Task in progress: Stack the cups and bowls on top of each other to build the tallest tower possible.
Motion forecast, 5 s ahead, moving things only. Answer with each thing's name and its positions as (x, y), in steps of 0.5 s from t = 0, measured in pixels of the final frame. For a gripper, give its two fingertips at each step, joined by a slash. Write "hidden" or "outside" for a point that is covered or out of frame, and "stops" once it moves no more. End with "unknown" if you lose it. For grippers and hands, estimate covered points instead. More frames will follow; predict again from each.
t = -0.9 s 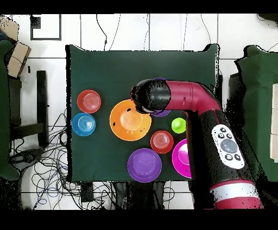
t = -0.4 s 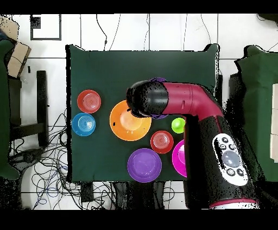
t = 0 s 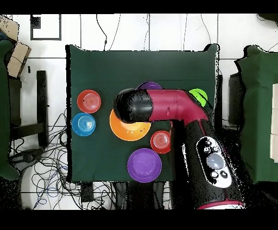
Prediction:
purple bowl: (150, 102) (133, 111) (131, 120) (134, 122) (133, 121) stops
gripper: (135, 100)/(135, 100) (115, 110)/(115, 110) (115, 121)/(115, 121) (121, 123)/(121, 123) (118, 124)/(126, 124) (119, 124)/(128, 124) (124, 119)/(133, 120) (142, 101)/(151, 103) (140, 96)/(149, 98) (144, 94)/(153, 96) (163, 88)/(172, 91)

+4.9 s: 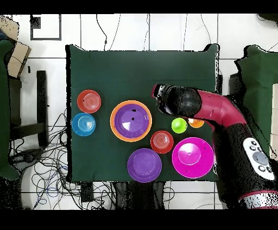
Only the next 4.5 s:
gripper: (160, 89)/(169, 92) (165, 80)/(174, 83) (161, 78)/(169, 81) (166, 79)/(174, 82) (175, 81)/(183, 85) (173, 80)/(181, 83) (171, 81)/(178, 83) (165, 83)/(172, 85) (169, 82)/(177, 84) (176, 73)/(185, 74)

